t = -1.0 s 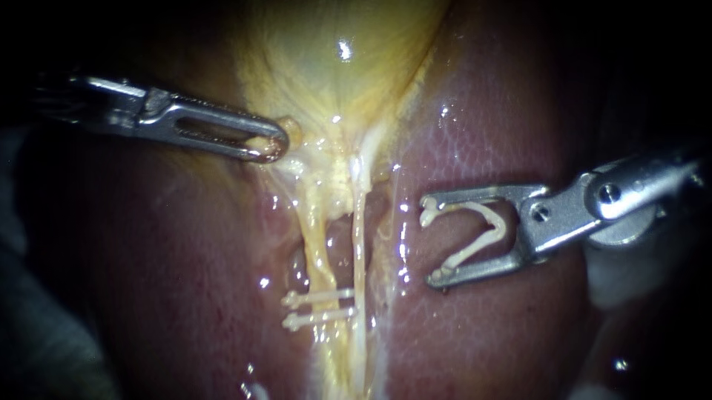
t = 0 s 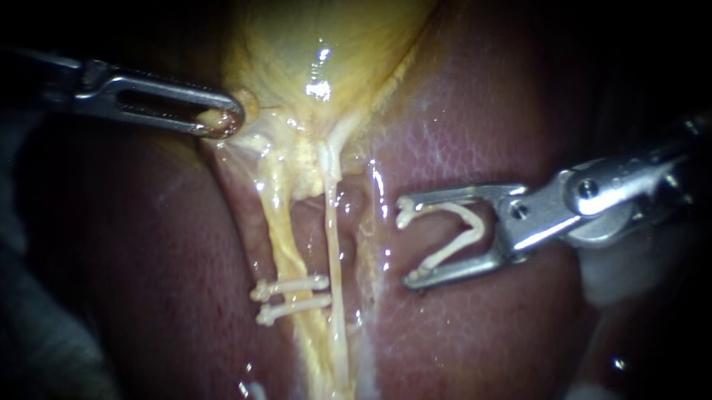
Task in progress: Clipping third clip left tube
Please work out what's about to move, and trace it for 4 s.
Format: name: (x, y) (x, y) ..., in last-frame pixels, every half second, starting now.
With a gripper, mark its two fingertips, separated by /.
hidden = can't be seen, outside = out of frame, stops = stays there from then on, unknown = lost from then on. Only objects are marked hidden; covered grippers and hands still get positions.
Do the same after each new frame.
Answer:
white surgical clip: (439, 241) (377, 244) (351, 244) (330, 247) (304, 256) (280, 262) (274, 255) (275, 245) (270, 238)
right gripper: (398, 202)/(406, 286) (338, 211)/(340, 286) (313, 218)/(317, 279) (296, 225)/(296, 278) (268, 234)/(271, 286) (239, 240)/(249, 294) (232, 232)/(241, 282) (231, 231)/(237, 265) (225, 236)/(228, 249)

